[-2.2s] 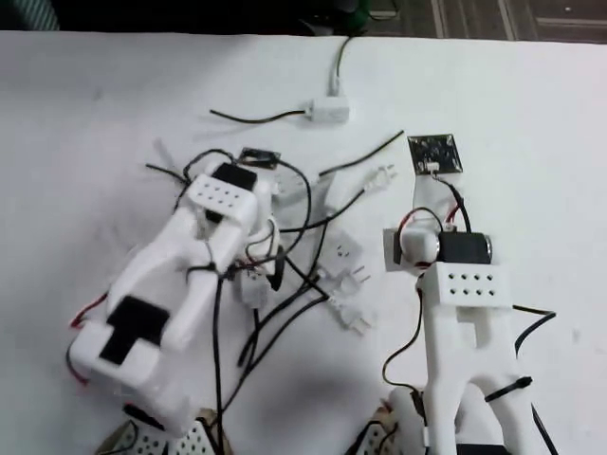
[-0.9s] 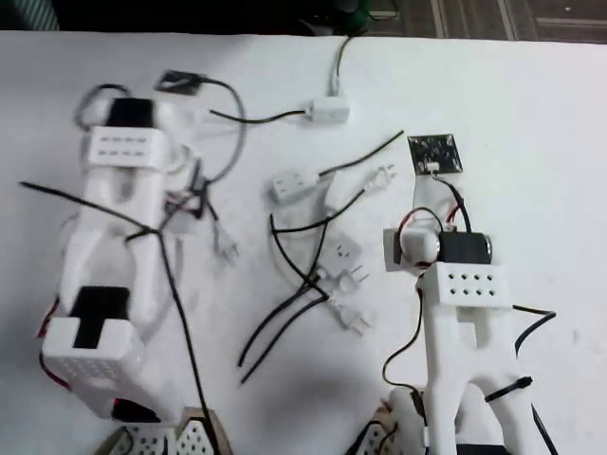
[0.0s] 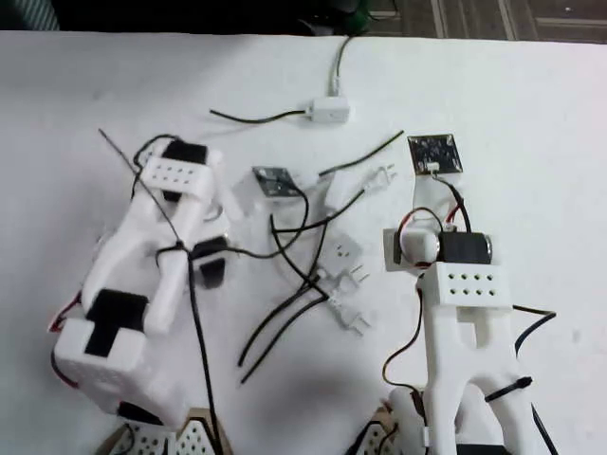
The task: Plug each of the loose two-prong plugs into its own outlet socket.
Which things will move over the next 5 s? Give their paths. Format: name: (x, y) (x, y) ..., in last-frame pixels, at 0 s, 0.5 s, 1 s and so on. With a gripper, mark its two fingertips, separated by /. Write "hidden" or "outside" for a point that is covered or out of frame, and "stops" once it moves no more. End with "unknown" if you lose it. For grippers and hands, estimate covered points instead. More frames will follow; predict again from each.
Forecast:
white two-prong plug with black cord: hidden hidden (209, 216) (209, 216) (207, 209) (199, 206) (200, 213) (200, 213) (200, 213) (200, 213) hidden
white outlet socket with black cord: hidden (222, 281) (230, 280) (230, 280) (224, 273) (222, 267) (222, 268) (222, 272) (211, 264) (209, 264) (219, 276)
left gripper: (199, 254)/(213, 285) (203, 267)/(218, 299) (207, 277)/(223, 310) (231, 280)/(255, 310) (226, 258)/(247, 281) (227, 251)/(247, 272) (226, 257)/(242, 280) (219, 261)/(234, 286) (190, 246)/(207, 273) (184, 241)/(202, 261) (188, 239)/(208, 263)

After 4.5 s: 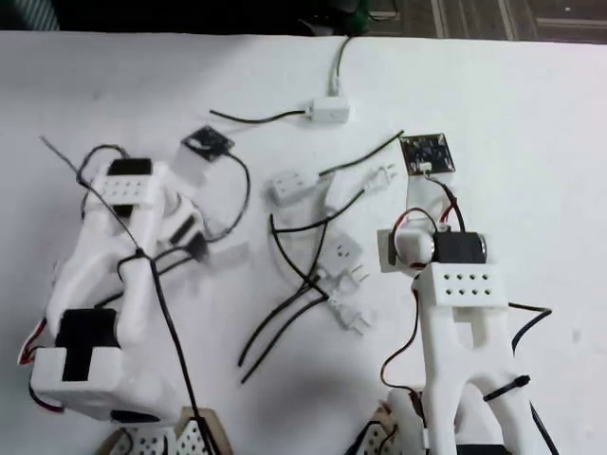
white outlet socket with black cord: (209, 264) (219, 276) (227, 285) (228, 286) (233, 287) (232, 287) (237, 293) (243, 299) (246, 303) (234, 300) (192, 285)
left gripper: (184, 241)/(202, 261) (188, 239)/(208, 263) (200, 243)/(221, 271) (234, 268)/(253, 299) (237, 270)/(255, 299) (234, 274)/(251, 300) (237, 286)/(254, 312) (240, 299)/(257, 324) (242, 306)/(260, 330) (236, 287)/(255, 310) (203, 266)/(223, 288)

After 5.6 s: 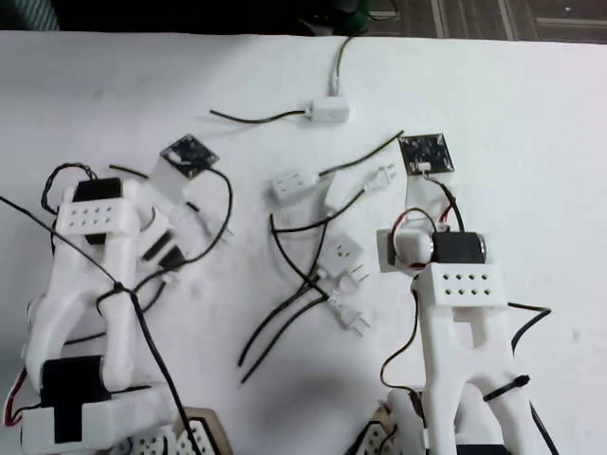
white outlet socket with black cord: (168, 276) (170, 275) (179, 283) (197, 282) (207, 301) (205, 305) (211, 308) (220, 313) (219, 311) (217, 307) (212, 297)
left gripper: (160, 248)/(178, 269) (160, 241)/(178, 261) (186, 256)/(203, 281) (197, 265)/(216, 289) (218, 288)/(239, 314) (189, 250)/(207, 270) (197, 272)/(214, 293) (217, 300)/(235, 325) (217, 306)/(235, 336) (219, 300)/(233, 333) (215, 287)/(230, 317)

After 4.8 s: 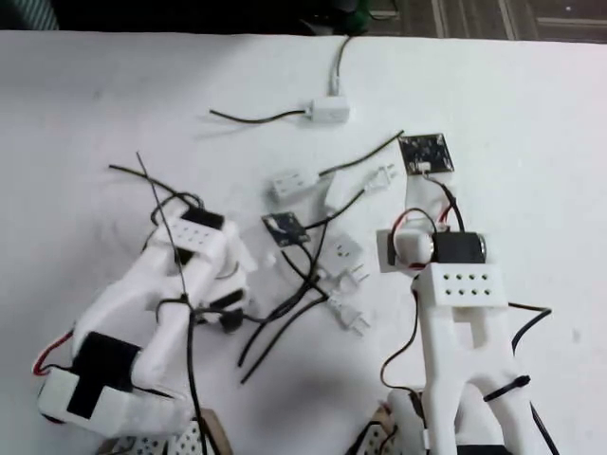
white outlet socket with black cord: (216, 305) (207, 285) stops
white two-prong plug with black cord: (331, 299) (331, 299) (331, 299) (331, 299) (331, 299) (331, 299) (331, 299) (331, 299) (335, 297) (345, 291) (353, 287)
left gripper: (220, 296)/(232, 331) (207, 273)/(227, 297) (201, 271)/(222, 294) (199, 269)/(225, 299) (169, 275)/(195, 296) (138, 280)/(165, 294) (114, 284)/(140, 292) stops
right gripper: (391, 259)/(412, 259) (391, 259)/(412, 259) (391, 259)/(412, 259) (391, 259)/(412, 259) (376, 283)/(397, 274) (361, 307)/(382, 289) (346, 328)/(368, 303) (334, 338)/(357, 309) (344, 328)/(363, 306) (356, 320)/(373, 299) (365, 313)/(381, 294)

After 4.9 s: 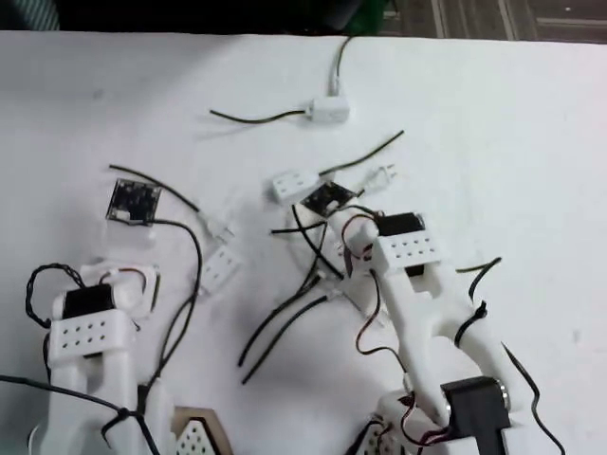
white two-prong plug with black cord: (353, 287) (354, 287) (352, 287) (348, 285) (346, 271) (345, 262) (342, 261) (360, 257) (364, 250) (369, 248) (371, 250)
white two-prong plug with black cord: (325, 299) (325, 299) (325, 299) (325, 299) (325, 298) (324, 298) (324, 298) (325, 299) (325, 299) (335, 288) (326, 300)
right gripper: (365, 313)/(381, 294) (362, 312)/(380, 293) (358, 311)/(377, 292) (357, 310)/(375, 291) (353, 299)/(371, 281) (351, 290)/(370, 273) (347, 288)/(366, 271) (362, 280)/(382, 266) (365, 275)/(385, 262) (369, 275)/(389, 263) (373, 277)/(392, 266)

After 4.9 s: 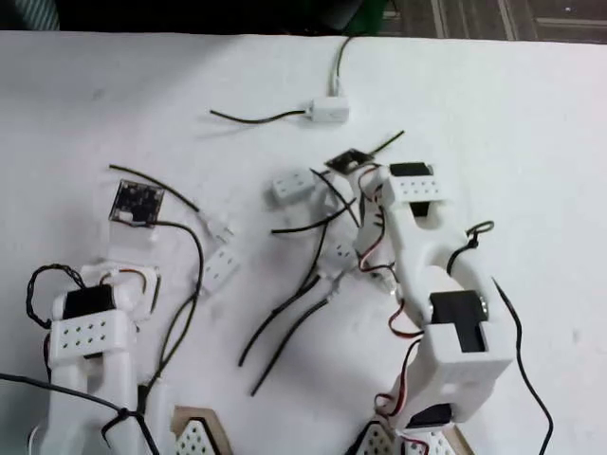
white two-prong plug with black cord: (370, 246) (376, 262) (386, 257) (406, 253) (438, 255) (421, 264) (364, 248) (307, 233) (245, 227) (211, 239) (205, 238)
left gripper: (116, 286)/(142, 294) (116, 286)/(142, 294) (116, 286)/(142, 294) (116, 286)/(142, 294) (116, 287)/(143, 294) (115, 288)/(141, 295) (106, 290)/(131, 294) (97, 292)/(122, 293) (89, 294)/(114, 292) stops
right gripper: (371, 274)/(391, 263) (379, 291)/(398, 281) (391, 290)/(410, 281) (412, 291)/(431, 283) (440, 299)/(459, 295) (421, 304)/(441, 300) (363, 286)/(381, 278) (305, 268)/(322, 256) (241, 254)/(258, 238) (210, 263)/(227, 246) (204, 262)/(222, 245)

